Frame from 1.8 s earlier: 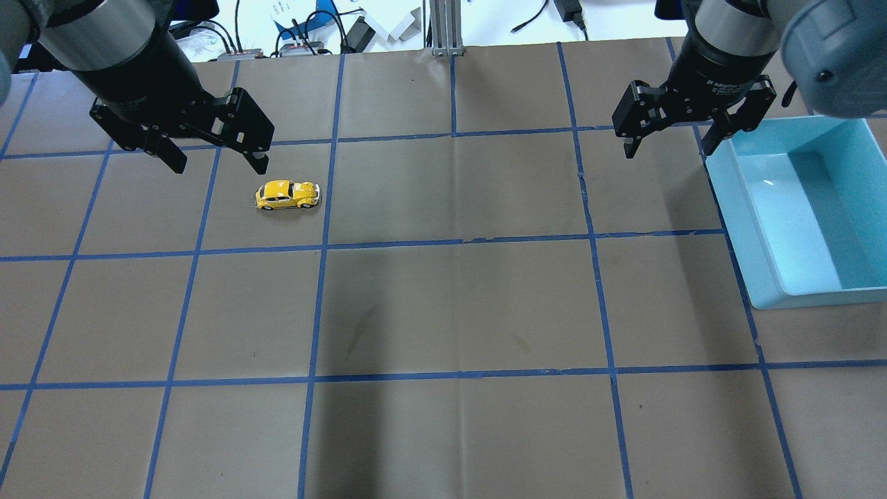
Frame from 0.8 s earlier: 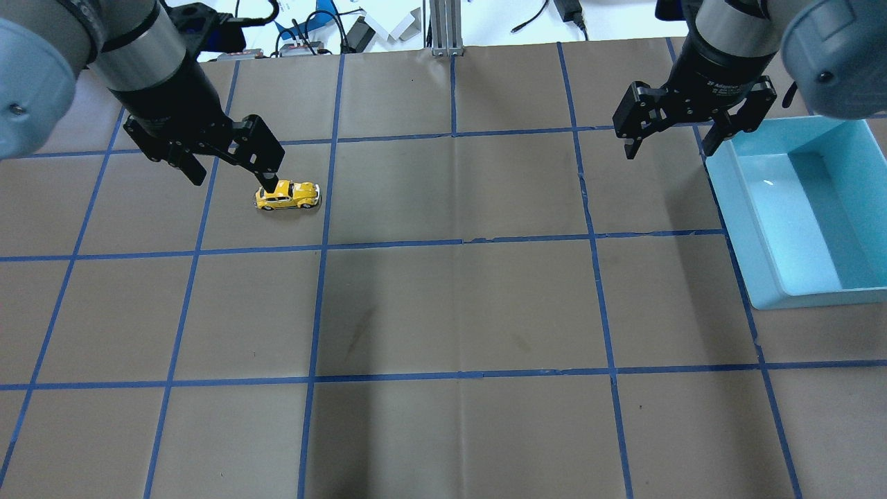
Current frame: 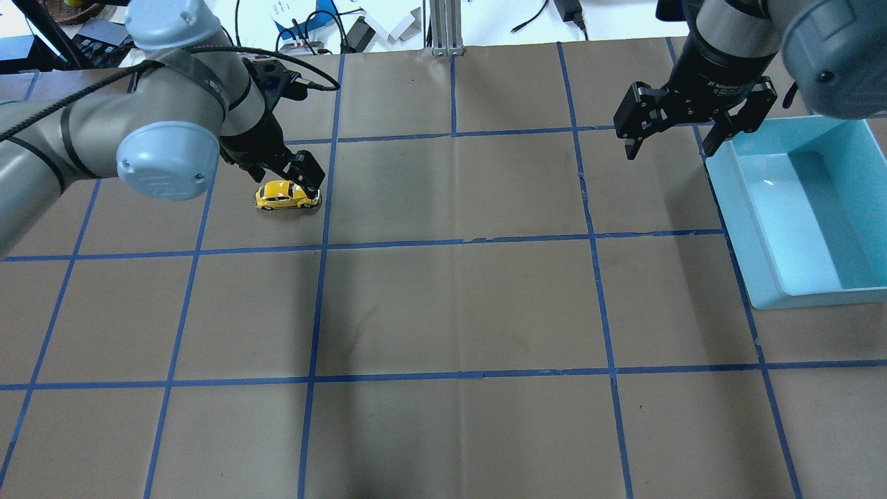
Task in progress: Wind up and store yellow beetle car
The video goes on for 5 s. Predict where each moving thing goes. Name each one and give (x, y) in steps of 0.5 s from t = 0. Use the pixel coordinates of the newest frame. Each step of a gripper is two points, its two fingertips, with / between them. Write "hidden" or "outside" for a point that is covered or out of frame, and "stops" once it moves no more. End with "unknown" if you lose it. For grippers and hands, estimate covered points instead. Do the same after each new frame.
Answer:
robot's left gripper: (263, 178)/(311, 193) (275, 182)/(308, 212) (275, 175)/(282, 216) (283, 158)/(274, 198) (287, 162)/(279, 200) (287, 168)/(282, 206) (288, 175)/(284, 210) (289, 180)/(285, 206) stops

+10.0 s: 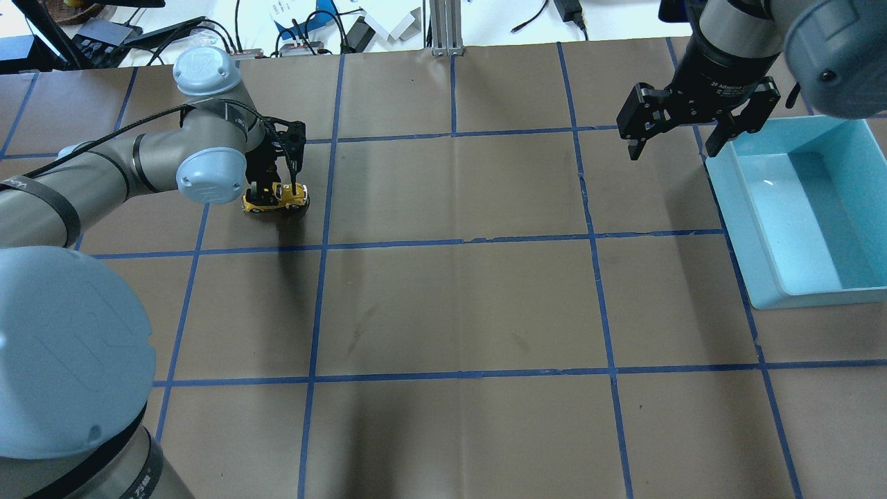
yellow beetle toy car: (276, 197) (271, 198) (266, 198) (262, 198) (257, 198) (252, 198) (249, 198) (248, 198) (246, 199) stops
robot's left gripper: (276, 184)/(274, 204) (270, 185)/(268, 204) (263, 186)/(261, 205) (260, 185)/(258, 204) (257, 186)/(254, 204) (252, 185)/(250, 204) (247, 185)/(245, 204) (246, 186)/(245, 205) (247, 186)/(245, 205) (240, 187)/(238, 206) (239, 187)/(237, 205)

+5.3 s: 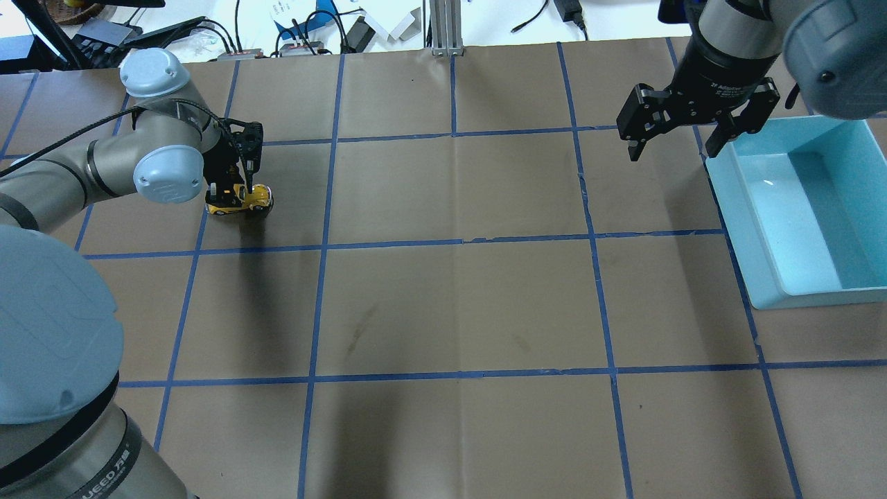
yellow beetle toy car: (240, 200) (239, 200) (238, 200) (231, 200) (229, 200) (229, 200) (227, 201) (224, 201) (219, 202) stops
robot's left gripper: (239, 187)/(237, 206) (239, 187)/(237, 205) (238, 186)/(236, 205) (230, 186)/(227, 205) (227, 186)/(225, 205) (227, 186)/(225, 205) (227, 187)/(223, 206) (225, 186)/(221, 205) (220, 188)/(216, 207) stops

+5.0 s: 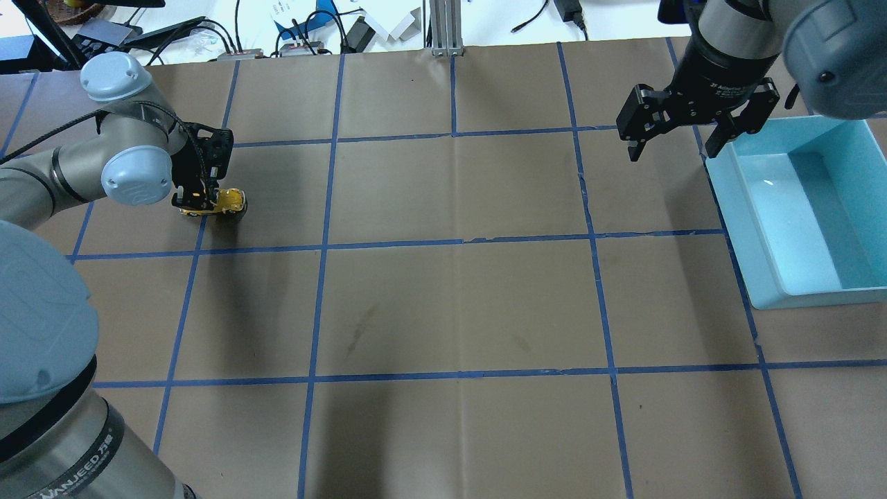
yellow beetle toy car: (213, 202) (208, 204) (205, 204) (203, 204) (202, 204) (197, 204) (192, 205) stops
robot's left gripper: (214, 189)/(209, 208) (209, 190)/(205, 209) (206, 191)/(201, 210) (205, 191)/(200, 210) (204, 191)/(199, 210) (194, 193)/(190, 212) stops

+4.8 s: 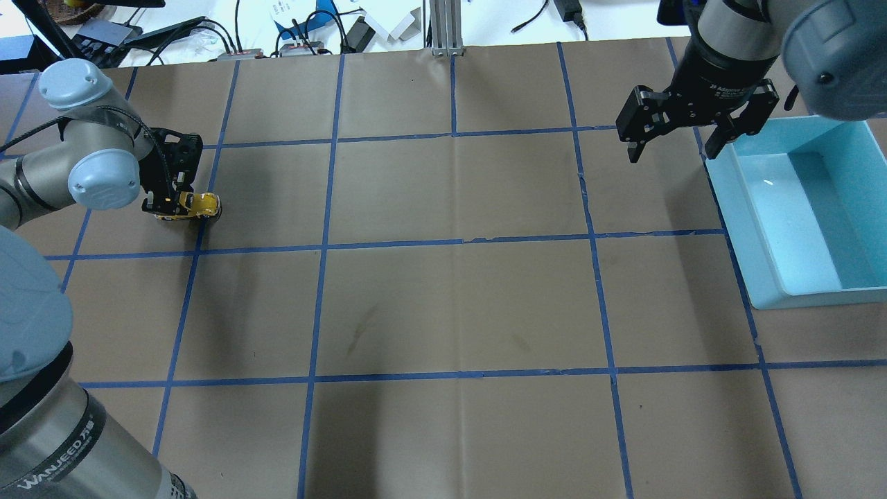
yellow beetle toy car: (187, 207) (186, 207) (177, 208) (172, 209) (171, 209) (169, 210) (167, 210) (184, 210) (211, 208) (258, 205) (312, 201)
robot's left gripper: (189, 194)/(184, 213) (188, 195)/(183, 214) (178, 197)/(173, 216) (175, 198)/(170, 217) (173, 198)/(168, 217) (169, 199)/(164, 218) (168, 200)/(162, 219) (167, 193)/(159, 220) (184, 167)/(181, 208) (236, 166)/(258, 206) (243, 162)/(302, 183)

